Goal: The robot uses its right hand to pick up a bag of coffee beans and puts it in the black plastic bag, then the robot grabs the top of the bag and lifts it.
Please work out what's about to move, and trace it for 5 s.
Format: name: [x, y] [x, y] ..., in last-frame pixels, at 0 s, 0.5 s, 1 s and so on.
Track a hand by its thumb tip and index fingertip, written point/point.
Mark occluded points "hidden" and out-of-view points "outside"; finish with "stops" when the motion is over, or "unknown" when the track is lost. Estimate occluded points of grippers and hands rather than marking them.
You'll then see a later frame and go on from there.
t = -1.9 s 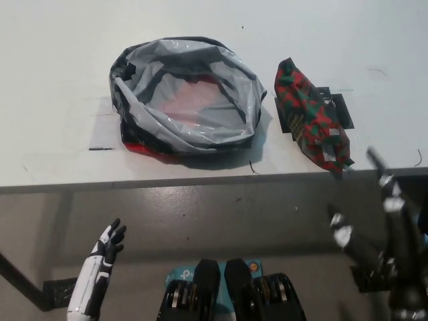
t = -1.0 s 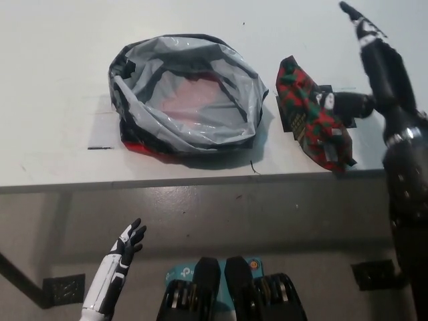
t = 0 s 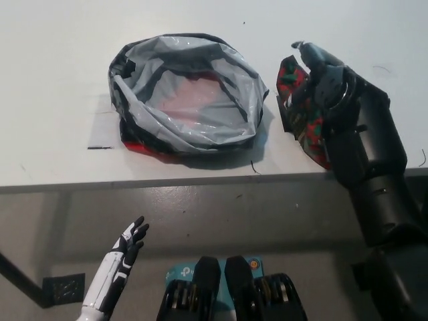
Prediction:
red and green coffee bag: [312, 115] [312, 115] [314, 114] [316, 114] [322, 116] [336, 115] [354, 106] [347, 89] [326, 50] [279, 13] [211, 15]
left robot hand: [134, 241]/[142, 218] [136, 241]/[142, 216] [136, 238]/[142, 211] [136, 235]/[142, 207] [137, 234]/[143, 206] [138, 236]/[143, 209] [138, 237]/[143, 211] [138, 238]/[143, 211] [138, 238]/[144, 211] [141, 239]/[147, 212] [145, 234]/[150, 204]
right robot hand: [286, 106]/[292, 45] [294, 116]/[304, 55] [293, 131]/[310, 77] [292, 122]/[316, 83] [302, 110]/[330, 90] [323, 94]/[351, 90] [349, 80]/[370, 83] [347, 62]/[364, 69] [326, 25]/[343, 33] [280, 2]/[297, 2] [199, 4]/[212, 1]

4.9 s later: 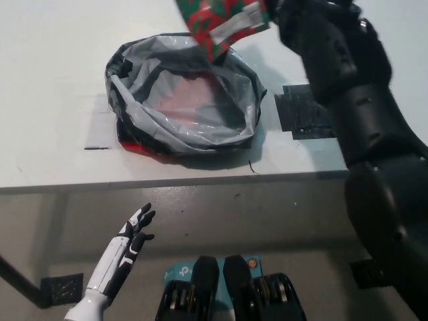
red and green coffee bag: [217, 9] [186, 38] [167, 48] [165, 54] [173, 60] [183, 67] [185, 78] [177, 81] [172, 83] stops
left robot hand: [143, 233]/[149, 205] [153, 235]/[152, 204] [159, 233]/[156, 199] [163, 233]/[160, 197] [165, 234]/[162, 198] [166, 234]/[163, 198] [172, 234]/[168, 197] [176, 234]/[173, 197] [180, 233]/[175, 195] [182, 232]/[176, 194] [183, 233]/[177, 194]
right robot hand: [207, 0]/[221, 0] [164, 20]/[177, 4] [138, 39]/[148, 8] [138, 56]/[139, 11] [156, 65]/[145, 18] [170, 72]/[155, 28] [169, 78]/[158, 36] [167, 70]/[149, 18] [186, 71]/[166, 14] [214, 61]/[200, 5] [233, 74]/[219, 3]

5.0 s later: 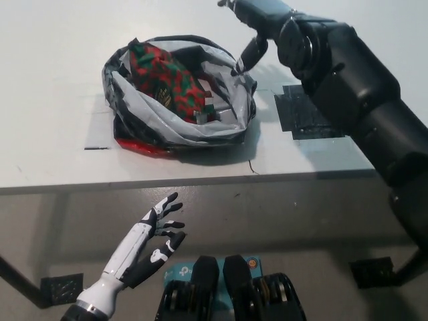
left robot hand: [183, 233]/[177, 194] [183, 233]/[177, 194] [183, 233]/[177, 195] [183, 231]/[178, 192] [183, 227]/[179, 189] [183, 224]/[181, 185] [183, 223]/[181, 185] [184, 224]/[181, 185] [182, 223]/[181, 186] [180, 220]/[181, 186] [180, 219]/[181, 186]
right robot hand: [233, 74]/[219, 3] [227, 89]/[217, 23] [225, 94]/[219, 31] [231, 89]/[230, 52] [232, 79]/[234, 62] [223, 67]/[223, 42] [225, 57]/[228, 39] [233, 29]/[241, 11] [204, 76]/[219, 31] [215, 97]/[208, 37] [196, 61]/[199, 8]

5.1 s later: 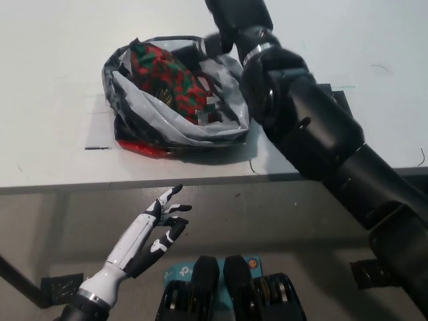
red and green coffee bag: [171, 85] [171, 85] [171, 85] [171, 85] [171, 85] [169, 84] [167, 84] [149, 95] [146, 98] [132, 76] [121, 47]
black plastic bag: [178, 96] [178, 96] [178, 96] [178, 97] [179, 98] [178, 96] [174, 92] [163, 80] [158, 72] [142, 47] [131, 23]
left robot hand: [180, 219]/[181, 186] [181, 223]/[181, 186] [178, 221]/[181, 186] [175, 219]/[181, 185] [172, 218]/[181, 184] [171, 215]/[182, 181] [179, 213]/[183, 176] [188, 217]/[183, 176] [193, 216]/[185, 174] [196, 214]/[187, 172] [197, 216]/[188, 174]
right robot hand: [191, 51]/[197, 0] [203, 45]/[211, 0] [216, 75]/[222, 15] [224, 100]/[227, 34] [227, 107]/[230, 58] [228, 90]/[237, 57] [220, 66]/[232, 37] [183, 15]/[197, 0] [167, 0]/[181, 0] [157, 0]/[171, 0] outside

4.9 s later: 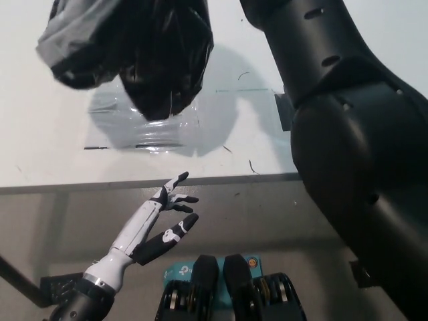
red and green coffee bag: [121, 51] [123, 29] [154, 80] [167, 103] [172, 107] [184, 112] [196, 123] [203, 129] stops
black plastic bag: [131, 27] [130, 10] [161, 59] [179, 86] [182, 81] [173, 80] [176, 95] [189, 108] [191, 105] stops
left robot hand: [197, 215]/[187, 173] [201, 219]/[191, 177] [206, 224]/[196, 179] [209, 224]/[199, 179] [211, 225]/[200, 180] [211, 227]/[201, 184] [210, 237]/[202, 194] [209, 238]/[202, 195] [210, 237]/[203, 195] [208, 238]/[200, 195] [201, 233]/[193, 194]
right robot hand: outside outside [184, 0]/[199, 0] [196, 16]/[208, 4] [195, 11]/[206, 2] [181, 0]/[192, 0] [199, 9]/[204, 0] [244, 41]/[246, 47] [287, 43]/[273, 16] outside [342, 173]/[318, 78]

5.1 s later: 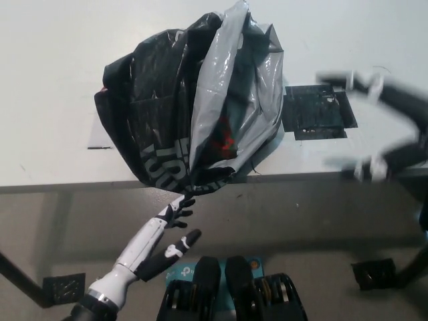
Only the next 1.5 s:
left robot hand: [199, 231]/[192, 193] [175, 231]/[180, 191] [148, 282]/[159, 248] [124, 273]/[134, 240]
right robot hand: [342, 173]/[318, 78] [302, 297]/[310, 195] [288, 312]/[320, 236] [295, 297]/[333, 228]

